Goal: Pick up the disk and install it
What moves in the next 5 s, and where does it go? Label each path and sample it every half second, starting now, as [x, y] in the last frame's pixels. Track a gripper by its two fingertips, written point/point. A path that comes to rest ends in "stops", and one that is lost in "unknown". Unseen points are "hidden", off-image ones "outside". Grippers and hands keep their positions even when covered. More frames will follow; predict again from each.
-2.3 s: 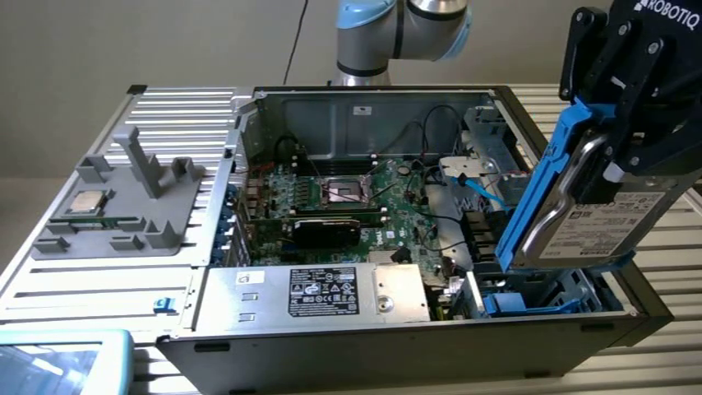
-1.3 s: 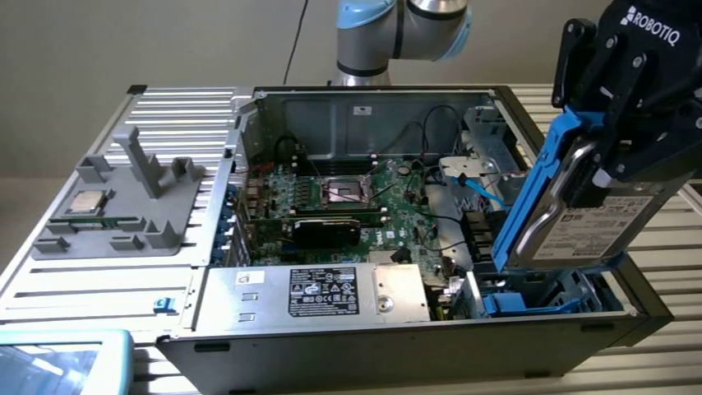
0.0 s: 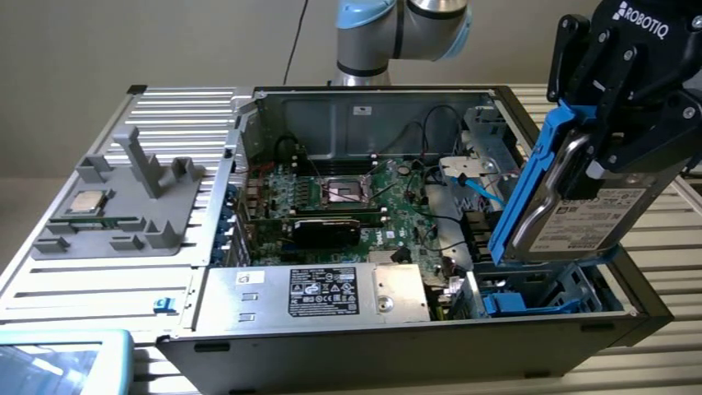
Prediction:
hard disk in blue caddy: [586, 189] [586, 189] [583, 191] [578, 199] [573, 207] [569, 213] [566, 217] [564, 221] stops
gripper: [558, 168]/[576, 192] [558, 168]/[576, 192] [555, 171]/[573, 195] [550, 179]/[567, 203] [546, 186]/[562, 211] [542, 193]/[557, 218] [539, 198]/[554, 222] [538, 201]/[553, 226] stops

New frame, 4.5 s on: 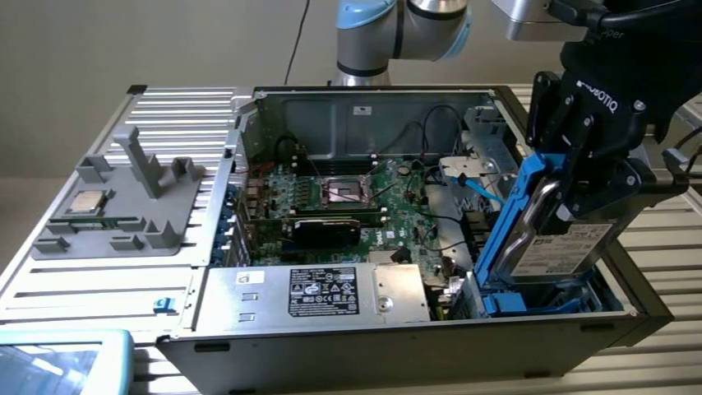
hard disk in blue caddy: [562, 224] [562, 225] [561, 225] [561, 227] [560, 228] [559, 230] [557, 233] [556, 235] [555, 237] stops
gripper: [536, 203]/[550, 227] [536, 204]/[550, 229] [537, 206]/[551, 231] [536, 206]/[550, 231] [536, 207]/[549, 232] [535, 209]/[548, 235] [534, 212]/[547, 237] [533, 215]/[546, 240] [532, 217]/[546, 242] stops

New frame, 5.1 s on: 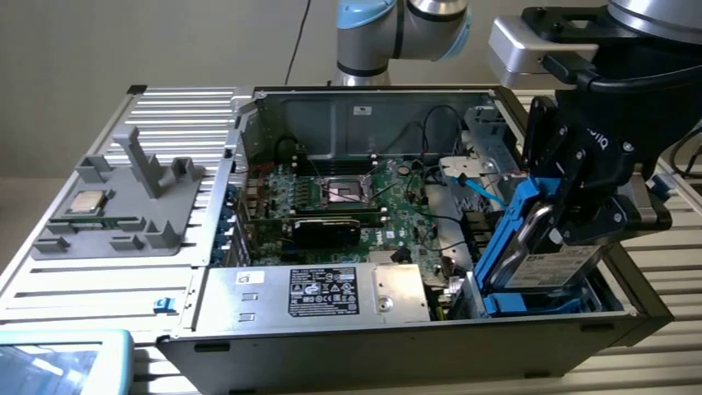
hard disk in blue caddy: [553, 240] [551, 242] [548, 247] [541, 259] [534, 271] [528, 282] [522, 292] stops
gripper: [531, 221]/[544, 246] [530, 222]/[543, 247] [529, 223]/[542, 248] [528, 221]/[543, 250] [527, 216]/[546, 255] [527, 216]/[547, 255] [527, 216]/[547, 255] [527, 216]/[547, 255] [539, 214]/[560, 252] [550, 210]/[572, 247] [562, 205]/[585, 241]

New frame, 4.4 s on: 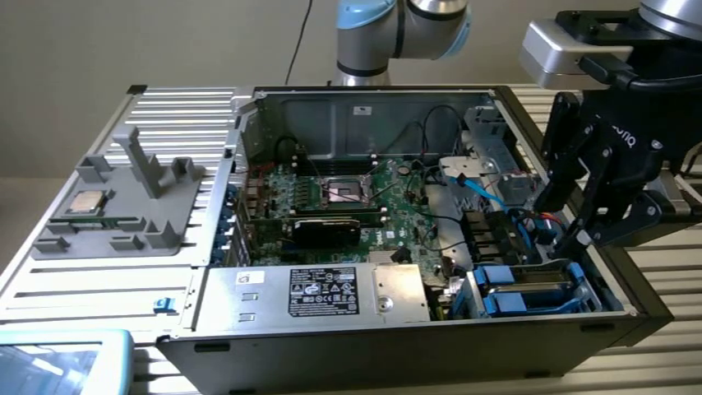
gripper: [547, 211]/[569, 248] [560, 206]/[582, 242] [571, 202]/[594, 238] [577, 199]/[600, 234] [574, 196]/[597, 230] [567, 196]/[588, 229] [562, 200]/[582, 232] [554, 200]/[573, 231] [548, 202]/[565, 232] [544, 204]/[559, 235] [538, 206]/[551, 236]

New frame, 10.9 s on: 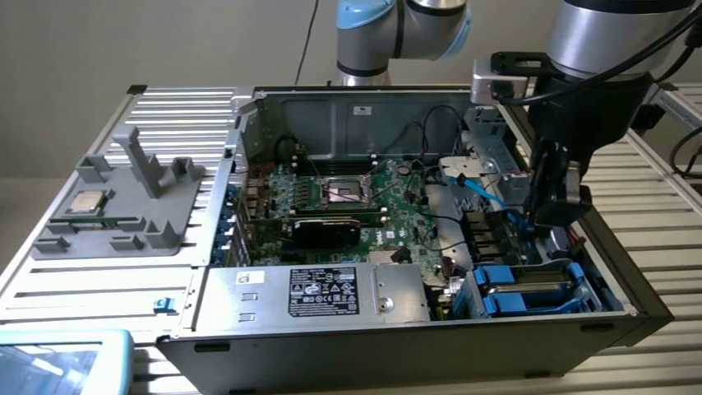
gripper: [535, 214]/[537, 231] [533, 216]/[536, 234] [530, 218]/[532, 235] [526, 220]/[528, 237] [525, 223]/[527, 240] [525, 225]/[525, 242] [526, 226]/[526, 244] [526, 227]/[526, 244] [526, 225]/[526, 245] [529, 219]/[529, 246] [536, 212]/[536, 239]

